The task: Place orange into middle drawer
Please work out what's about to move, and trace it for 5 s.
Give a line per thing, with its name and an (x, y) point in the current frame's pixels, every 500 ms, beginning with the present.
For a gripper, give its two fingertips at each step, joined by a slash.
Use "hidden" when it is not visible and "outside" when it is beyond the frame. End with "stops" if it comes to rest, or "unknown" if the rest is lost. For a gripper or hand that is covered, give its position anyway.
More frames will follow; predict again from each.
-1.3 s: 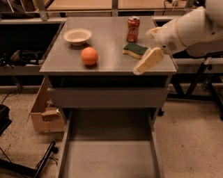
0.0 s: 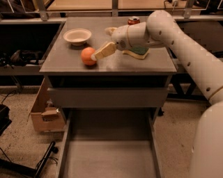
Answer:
orange: (90, 56) (90, 56) (90, 56) (89, 55) (89, 55) (89, 48) (89, 44) (101, 57) (115, 89) (126, 118) (129, 131)
white gripper with yellow fingers: (93, 58)/(106, 30) (86, 61)/(96, 37) (85, 64)/(90, 50) (86, 64)/(89, 51) (85, 64)/(89, 51) (85, 58)/(89, 43) (85, 55)/(90, 39) (94, 70)/(100, 51) (108, 101)/(115, 83) (119, 128)/(126, 112) (122, 141)/(129, 126)

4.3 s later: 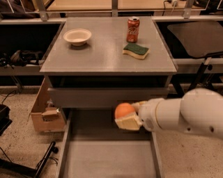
orange: (125, 113) (128, 127) (131, 140) (126, 139) (120, 137) (117, 141) (114, 145) (114, 145) (114, 145) (115, 147) (115, 149)
white gripper with yellow fingers: (117, 123)/(125, 107) (121, 136)/(128, 121) (124, 149)/(131, 135) (121, 147)/(127, 133) (116, 146)/(121, 132) (113, 149)/(118, 136) (110, 153)/(115, 140) (110, 153)/(115, 140) (110, 153)/(115, 140) (111, 156)/(120, 136) (111, 160)/(125, 133)

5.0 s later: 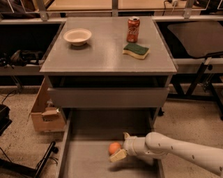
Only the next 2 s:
white gripper with yellow fingers: (111, 160)/(125, 133) (114, 165)/(126, 136) (120, 177)/(129, 141) (124, 177)/(133, 149) (132, 177)/(140, 143)

